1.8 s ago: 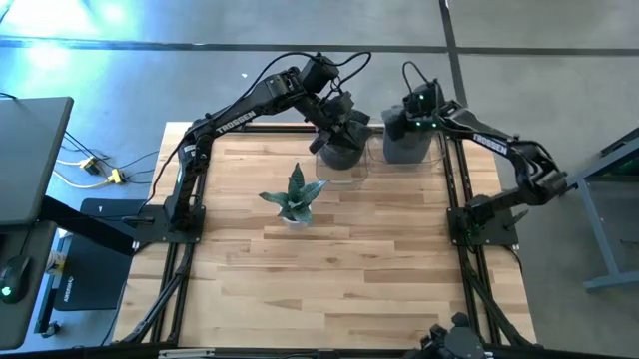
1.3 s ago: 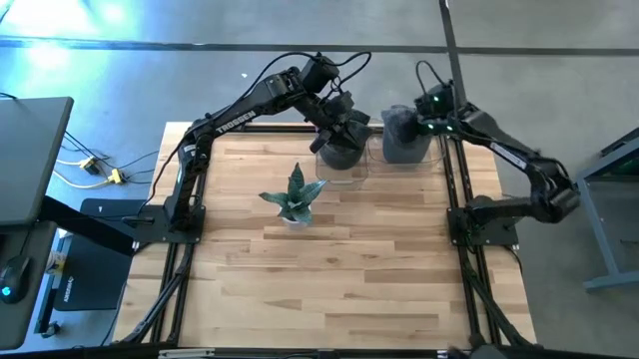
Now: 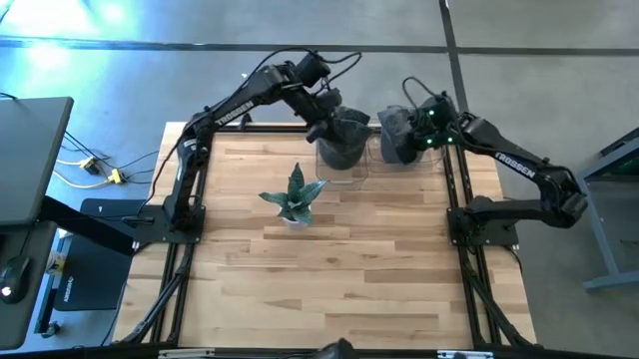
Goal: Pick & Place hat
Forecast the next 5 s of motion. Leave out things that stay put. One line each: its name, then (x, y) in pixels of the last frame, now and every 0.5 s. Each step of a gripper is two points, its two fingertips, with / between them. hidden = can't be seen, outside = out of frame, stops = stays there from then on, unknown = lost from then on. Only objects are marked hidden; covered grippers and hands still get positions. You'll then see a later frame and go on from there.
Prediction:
robot's left gripper: (344, 144)/(344, 144) (339, 149)/(339, 149) (337, 134)/(337, 134) (341, 117)/(341, 117) (348, 106)/(348, 106) (342, 109)/(342, 109) (354, 137)/(354, 137) (363, 164)/(363, 164) (338, 168)/(338, 168) (302, 157)/(302, 157) (285, 166)/(285, 166)
robot's right gripper: (396, 143)/(396, 143) (357, 143)/(357, 143) (361, 127)/(361, 126) (366, 136)/(366, 136) (388, 142)/(388, 142) (402, 155)/(402, 155) (401, 204)/(401, 204) (407, 216)/(407, 216) (401, 206)/(401, 206) (398, 212)/(398, 212) (400, 211)/(400, 211)

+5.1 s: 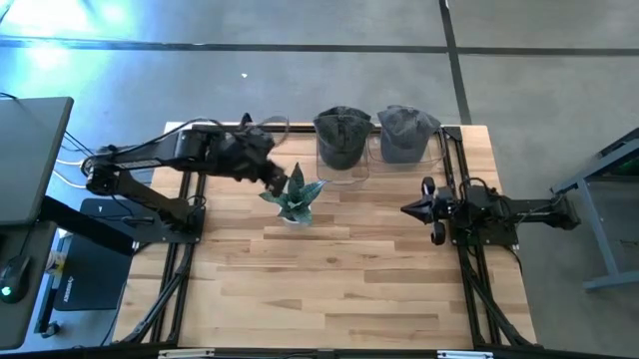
robot's left gripper: (288, 167)/(288, 167) (288, 173)/(288, 173) (295, 185)/(295, 185) (259, 188)/(259, 188) (247, 207)/(247, 207) (253, 216)/(253, 216) (252, 218)/(252, 218) (253, 217)/(253, 217) (254, 205)/(254, 205) stops

